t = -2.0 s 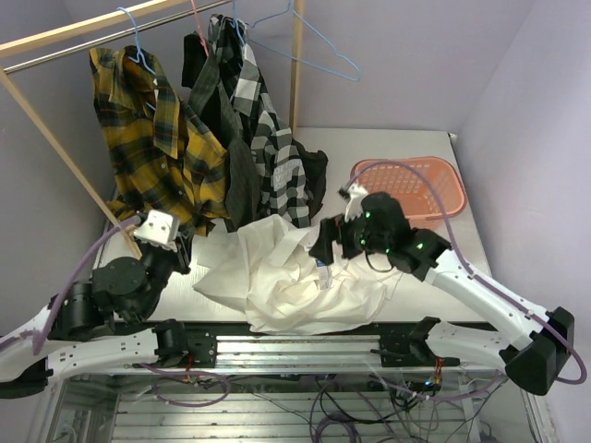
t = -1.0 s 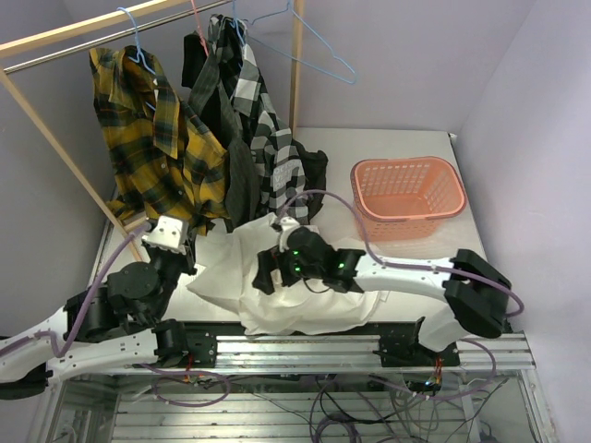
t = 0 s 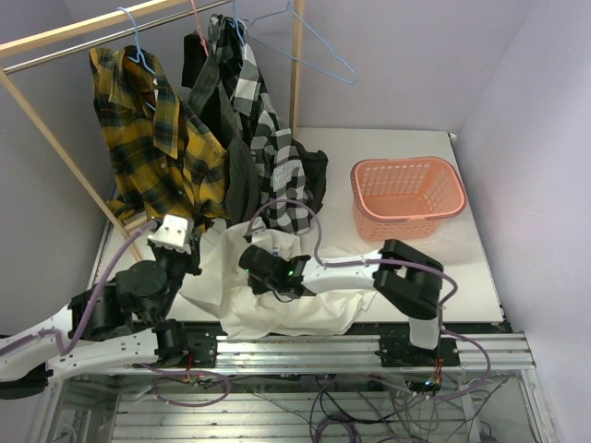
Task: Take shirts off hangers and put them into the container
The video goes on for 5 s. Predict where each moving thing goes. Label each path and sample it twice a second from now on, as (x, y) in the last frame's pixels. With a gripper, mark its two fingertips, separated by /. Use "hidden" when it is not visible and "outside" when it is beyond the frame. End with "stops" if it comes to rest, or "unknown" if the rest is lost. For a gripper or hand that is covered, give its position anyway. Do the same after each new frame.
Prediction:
white shirt: (277, 284) (340, 207) (402, 131) (429, 99) (444, 84) (460, 79) (463, 95) (473, 89) (493, 99) (486, 115) (456, 100)
robot's left gripper: (196, 227)/(200, 229) (200, 228)/(205, 230) (200, 228)/(204, 230) (200, 229)/(204, 230) (201, 229)/(205, 230) (204, 229)/(208, 230) (203, 230)/(207, 231) (206, 230)/(210, 231) (211, 231)/(214, 232) stops
robot's right gripper: (252, 282)/(253, 281) (339, 163)/(340, 163) (438, 60)/(439, 61) outside outside outside outside outside outside (545, 3)/(547, 4) (486, 34)/(487, 34)

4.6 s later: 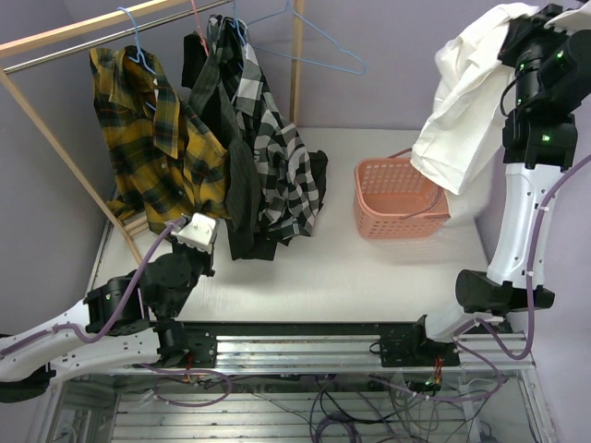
white shirt: (469, 103) (451, 99) (411, 89) (399, 95) (371, 100) (349, 99) (383, 95) (439, 96) (421, 117) (436, 95) (418, 118)
robot's right gripper: (517, 17)/(519, 18) (476, 23)/(478, 24) (452, 2)/(453, 2) outside outside outside outside outside (481, 24)/(482, 25) outside (478, 38)/(480, 38)

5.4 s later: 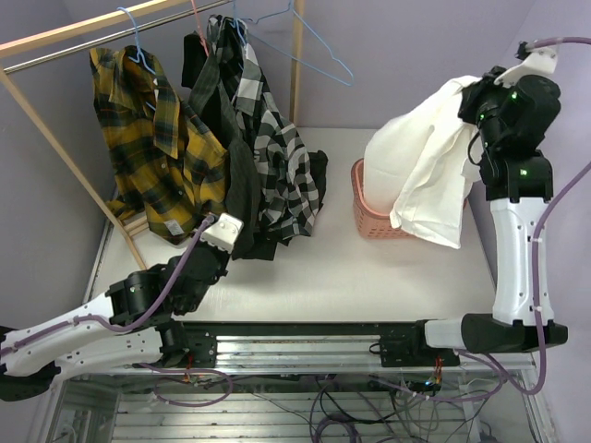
white shirt: (423, 162) (421, 166) (413, 169) (404, 171) (397, 177) (395, 183) (395, 183) (395, 183) (395, 187) stops
robot's right gripper: (467, 87)/(469, 88) (444, 95)/(445, 96) (450, 89)/(451, 90) (425, 139)/(426, 139) (400, 197)/(401, 197) (390, 212)/(396, 214) (403, 175)/(421, 183) (395, 171)/(398, 172) (388, 197)/(392, 199) (390, 206)/(395, 208) (405, 152)/(407, 153)

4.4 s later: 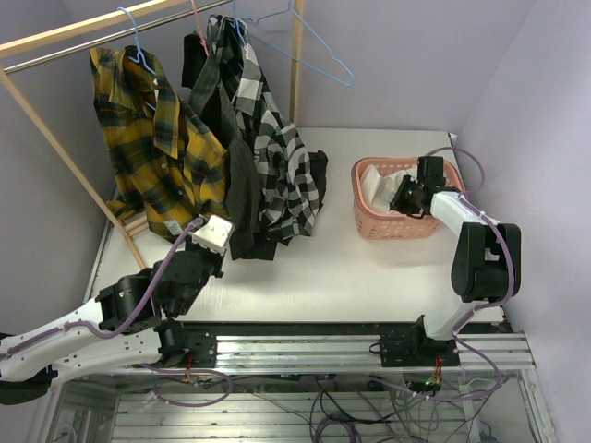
black and white checked shirt: (274, 153) (274, 153) (274, 153) (274, 153) (274, 153) (274, 153) (274, 153) (274, 153) (273, 151) (274, 145) (275, 139)
robot's right gripper: (390, 207)/(394, 209) (405, 158)/(407, 159) (375, 149)/(376, 149) (381, 178)/(382, 178) (385, 204)/(386, 204) (395, 170)/(400, 172) (333, 89)/(346, 85) (269, 98)/(284, 89) (266, 98)/(282, 88) (268, 100)/(272, 98) (273, 89)/(274, 89)

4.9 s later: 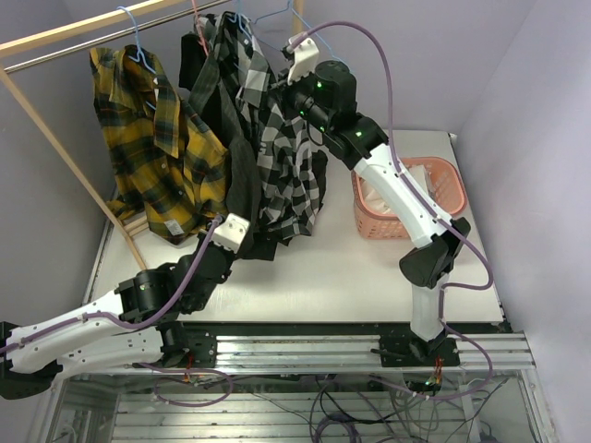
black and white checked shirt: (274, 140) (279, 129) (284, 118) (301, 113) (322, 135) (344, 172) (364, 215) (354, 225) (346, 216) (347, 204) (348, 201)
blue wire hanger: (246, 58) (258, 44) (269, 30) (285, 22) (313, 52) (331, 100) (336, 152) (331, 155) (330, 140) (333, 135) (333, 134)
robot's left gripper: (223, 232)/(231, 236) (212, 224)/(237, 235) (212, 206)/(242, 218) (213, 204)/(241, 215) (221, 192)/(250, 205) (231, 166)/(262, 183) (265, 139)/(298, 168) (293, 83)/(324, 112) (224, 107)/(251, 125) (243, 108)/(264, 132) (250, 97)/(270, 123)
robot's right gripper: (271, 91)/(272, 90) (299, 62)/(300, 61) (303, 53)/(304, 52) (325, 36)/(327, 35) (354, 78)/(356, 77) (408, 137)/(409, 136) (400, 188)/(401, 187) (388, 181)/(389, 181) (376, 162)/(377, 161) (408, 169)/(409, 168) (397, 176)/(398, 175)

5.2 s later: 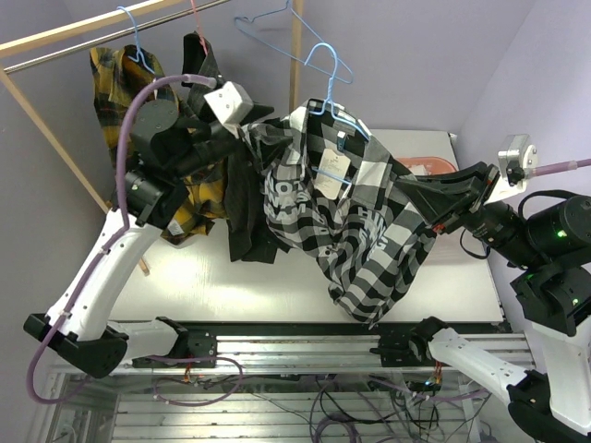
black and white checked shirt: (347, 203) (347, 205) (347, 193) (346, 178) (339, 173) (330, 171) (322, 172) (314, 173) (306, 179) (300, 196) (300, 209)
blue wire hanger: (331, 137) (331, 137) (326, 123) (320, 104) (316, 101) (312, 103) (302, 105) (290, 106) (277, 115) (266, 150) (263, 189)
robot's left gripper: (272, 110)/(292, 138) (274, 113)/(290, 133) (286, 127)/(286, 127) (265, 121)/(265, 121) (287, 119)/(287, 119) (269, 124)/(269, 124) (233, 127)/(233, 127) (232, 138)/(232, 138) (229, 145)/(229, 145) (209, 182)/(209, 182) (202, 223)/(202, 223)
robot's right gripper: (396, 177)/(397, 176) (393, 179)/(394, 178) (393, 169)/(395, 166) (405, 155)/(431, 142) (371, 165)/(390, 155) (368, 172)/(387, 163) (343, 176)/(357, 162) (326, 169)/(340, 156) (320, 155)/(322, 153) (368, 135)/(369, 135) (387, 137)/(387, 136)

